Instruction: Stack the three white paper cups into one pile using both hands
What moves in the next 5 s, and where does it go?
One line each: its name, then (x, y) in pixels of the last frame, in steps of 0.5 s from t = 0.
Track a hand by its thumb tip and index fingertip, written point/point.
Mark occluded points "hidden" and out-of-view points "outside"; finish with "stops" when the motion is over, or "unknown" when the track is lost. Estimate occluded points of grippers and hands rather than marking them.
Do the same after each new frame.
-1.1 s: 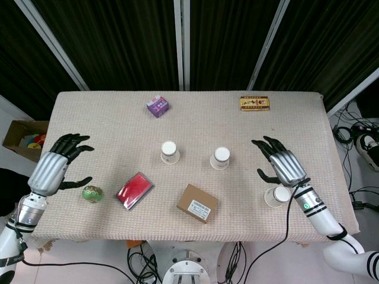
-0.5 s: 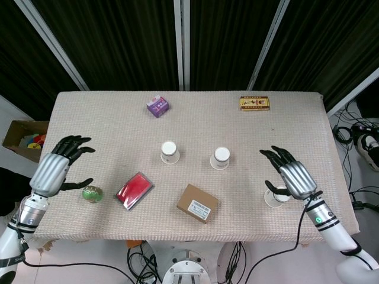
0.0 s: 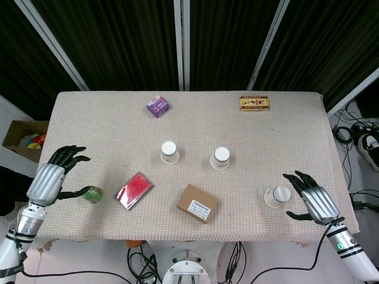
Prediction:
white paper cup: (277, 196) (274, 192) (272, 176) (237, 146) (225, 148) (222, 153) (221, 157) stops
white paper cup: (170, 153) (170, 153) (170, 153) (170, 153) (170, 153) (170, 153) (170, 153) (170, 153) (170, 153) (170, 153) (177, 149)
left robot hand: (89, 188)/(90, 159) (85, 189)/(85, 161) (81, 191)/(81, 163) (79, 198)/(81, 170) (79, 199)/(79, 172) (79, 198)/(81, 171) (91, 187)/(93, 159) (132, 169)/(140, 137) (155, 160)/(164, 134) (163, 158)/(171, 140) (169, 154)/(174, 136)
right robot hand: (287, 212)/(283, 175) (279, 200)/(272, 176) (277, 185)/(272, 166) (241, 153)/(233, 134) (229, 153)/(222, 135) (226, 157)/(217, 140) (242, 164)/(232, 131) (288, 175)/(292, 138) (302, 178)/(310, 142) (306, 180)/(315, 143) (311, 180)/(322, 144)

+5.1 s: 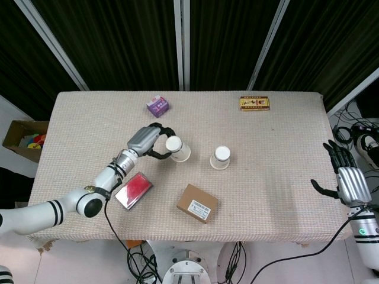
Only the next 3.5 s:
white paper cup: (178, 149) (209, 151) (219, 150) (222, 151) (220, 156) stops
left robot hand: (171, 153)/(175, 135) (200, 155)/(207, 136) (212, 154)/(220, 137) (216, 155)/(224, 138) (215, 159)/(223, 143) (199, 160)/(212, 132) (131, 145)/(136, 117) (63, 172)/(60, 144)
right robot hand: (312, 180)/(323, 144) (314, 183)/(328, 147) (319, 186)/(333, 149) (321, 187)/(336, 150) (320, 187)/(335, 151) (323, 187)/(338, 151) (332, 184)/(344, 151) (336, 187)/(349, 154)

